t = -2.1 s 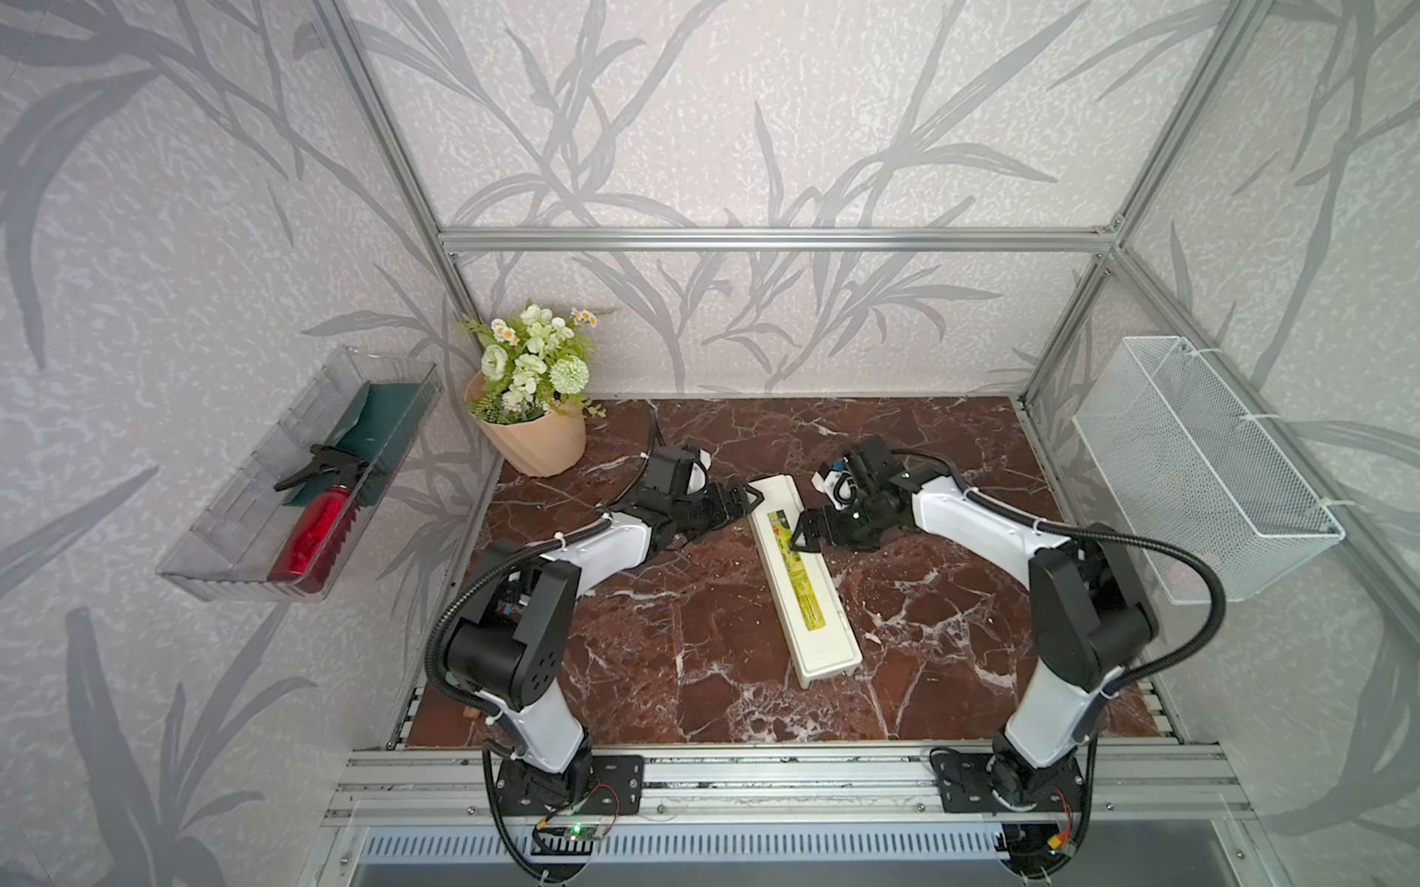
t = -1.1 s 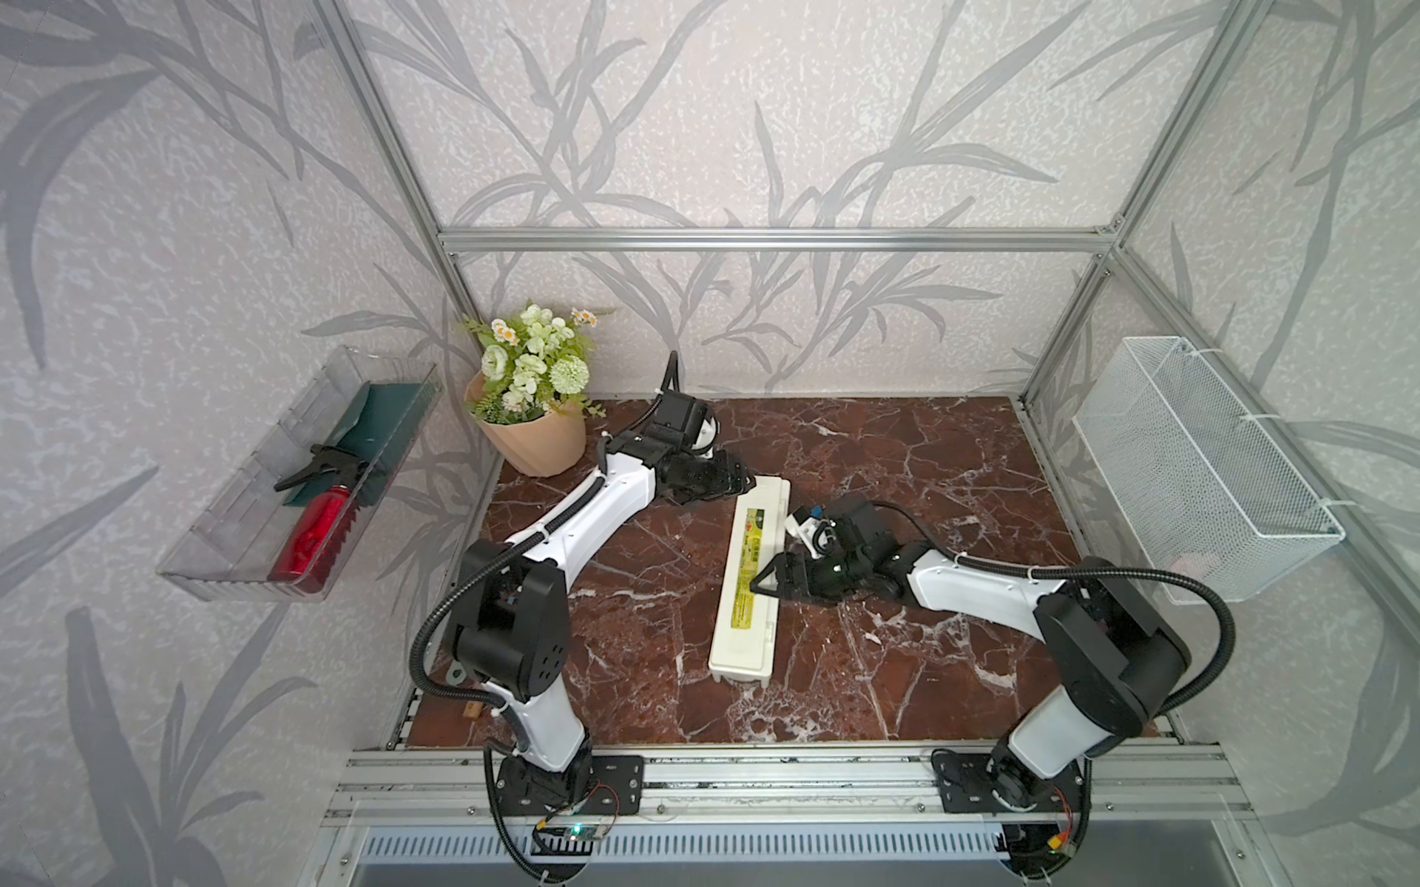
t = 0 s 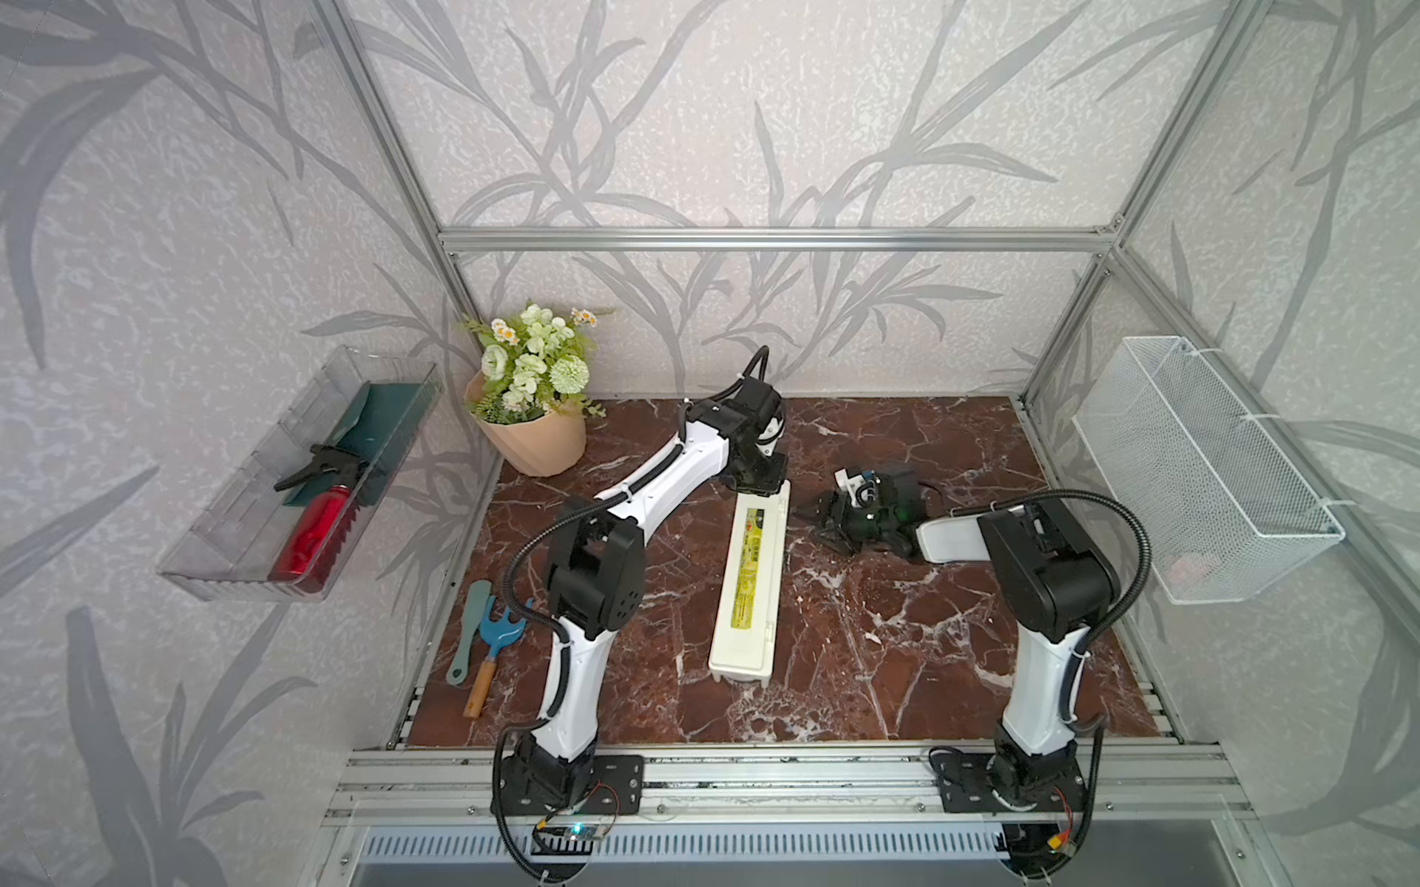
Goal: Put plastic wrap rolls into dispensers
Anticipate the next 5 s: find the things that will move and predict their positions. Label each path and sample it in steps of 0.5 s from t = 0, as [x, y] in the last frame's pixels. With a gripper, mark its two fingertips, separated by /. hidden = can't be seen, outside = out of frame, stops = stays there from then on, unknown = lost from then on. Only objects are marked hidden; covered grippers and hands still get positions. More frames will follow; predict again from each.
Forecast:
robot's left gripper: [772, 489]/[778, 490] [773, 493]/[781, 494] [731, 480]/[778, 492] stops
robot's right gripper: [793, 513]/[809, 533] [793, 513]/[804, 532] [793, 514]/[804, 532] [793, 520]/[794, 524] [784, 513]/[784, 513] [783, 513]/[783, 513] [778, 518]/[778, 518] [776, 519]/[776, 519] [774, 514]/[774, 514] [771, 504]/[771, 504] [778, 519]/[778, 519]

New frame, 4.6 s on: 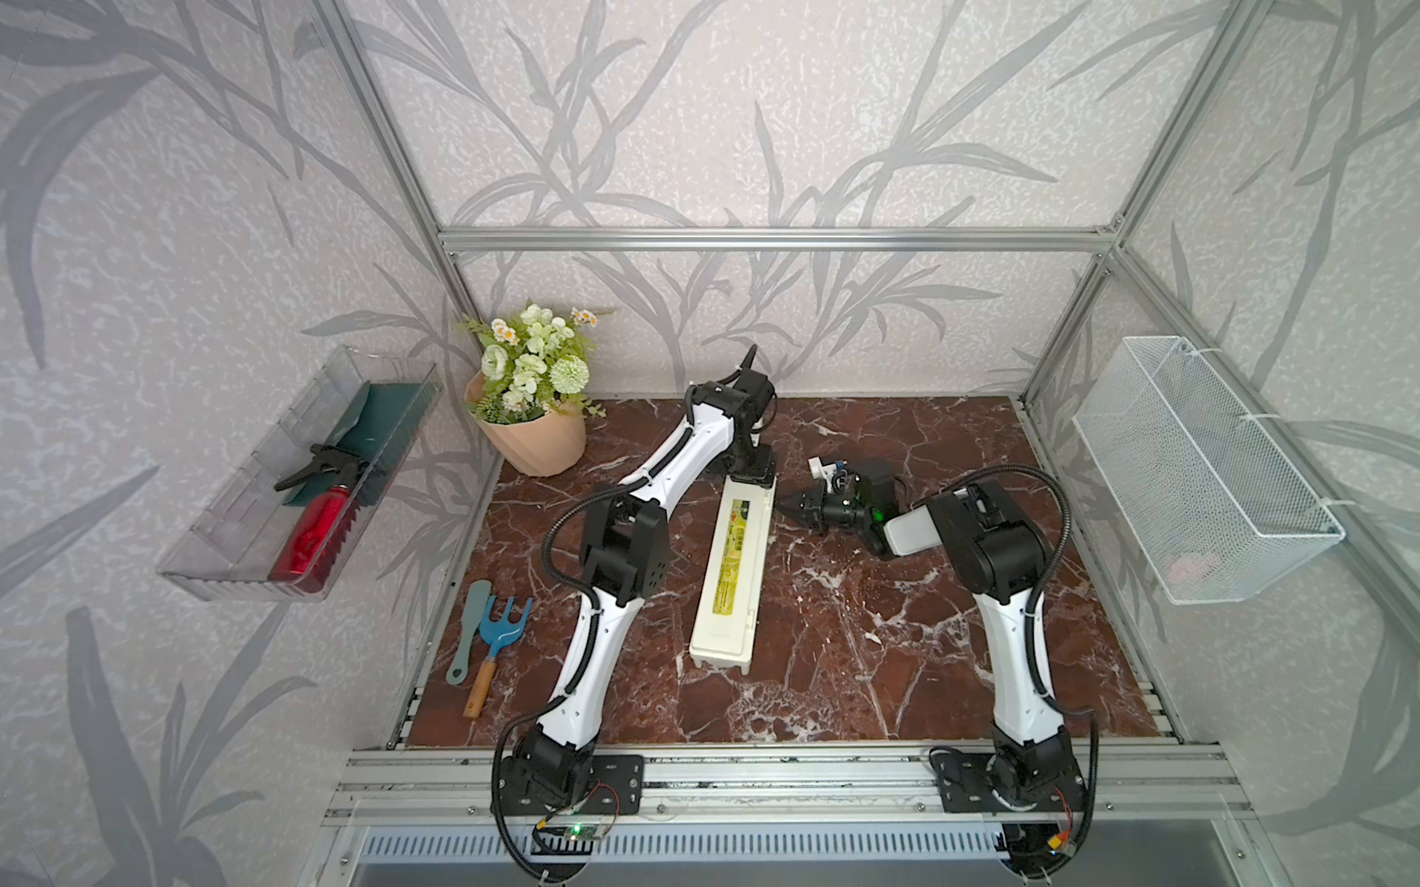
cream plastic wrap dispenser with yellow label: [732, 570] [732, 570] [732, 570] [732, 570] [732, 570] [734, 572] [761, 572] stops
robot's left gripper: [733, 483]/[770, 488] [729, 482]/[768, 490] [717, 481]/[763, 486] [676, 517]/[727, 511] [652, 597]/[699, 577] [667, 628]/[704, 602] [700, 617]/[733, 592] [686, 615]/[721, 591] [686, 612]/[722, 589] [689, 604]/[725, 582] [701, 587]/[733, 566]
robot's right gripper: [771, 506]/[771, 506] [782, 520]/[782, 520] [786, 499]/[794, 513] [754, 517]/[790, 526] [732, 550]/[781, 551] [720, 564]/[770, 560] [729, 565]/[778, 557] [740, 566]/[787, 551] [735, 577]/[780, 563] [739, 573]/[779, 564] [742, 566]/[779, 564]

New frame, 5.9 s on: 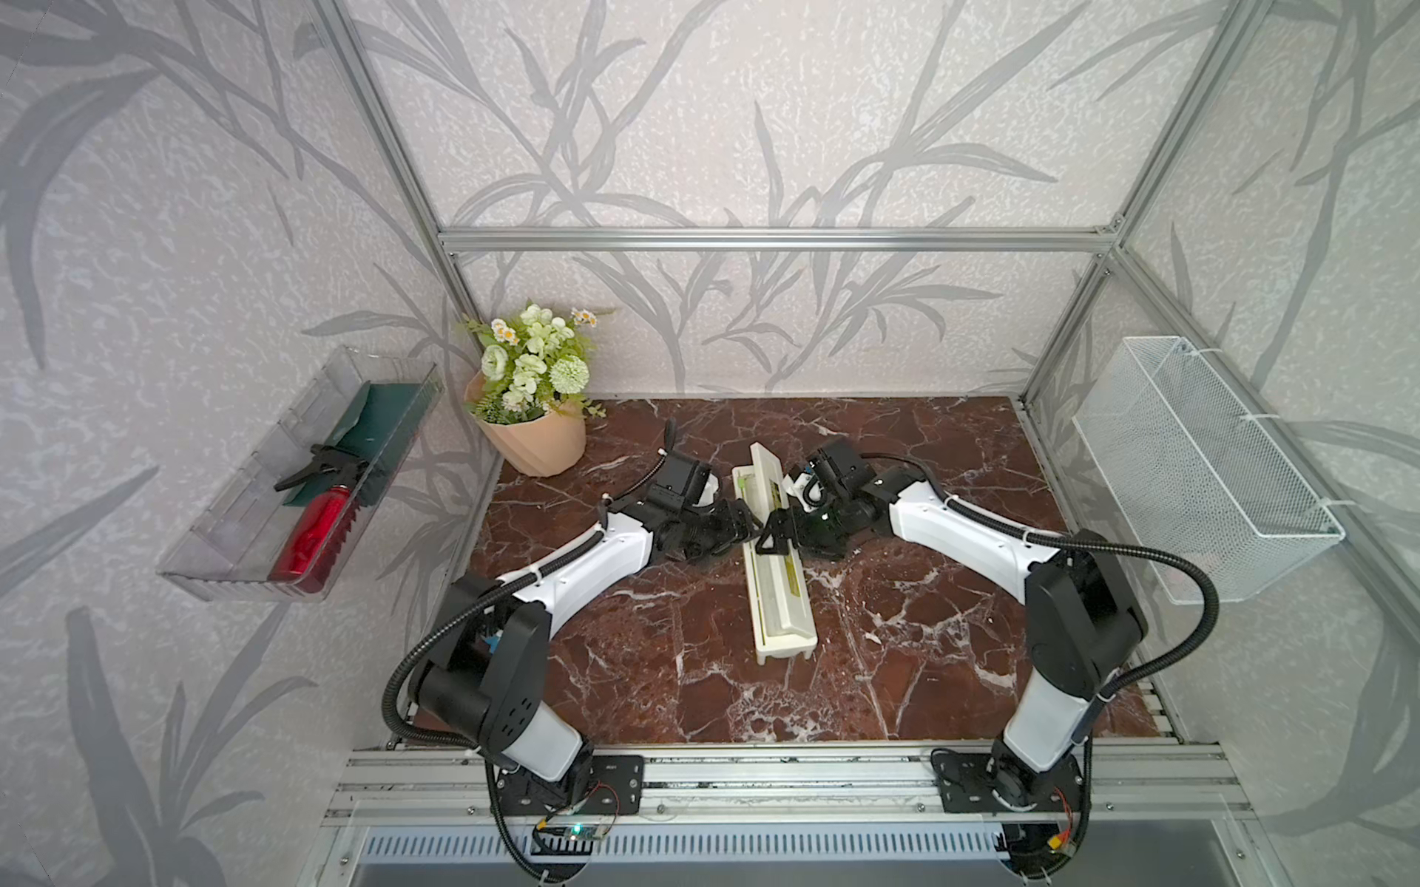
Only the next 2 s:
robot's left gripper: [734, 550]/[765, 531] [756, 545]/[788, 528] [761, 524]/[802, 511] [657, 501]/[711, 504] [587, 525]/[641, 527]
robot's right gripper: [756, 551]/[792, 556] [788, 527]/[828, 530] [842, 526]/[890, 528] [905, 513]/[959, 515] [925, 525]/[980, 523]

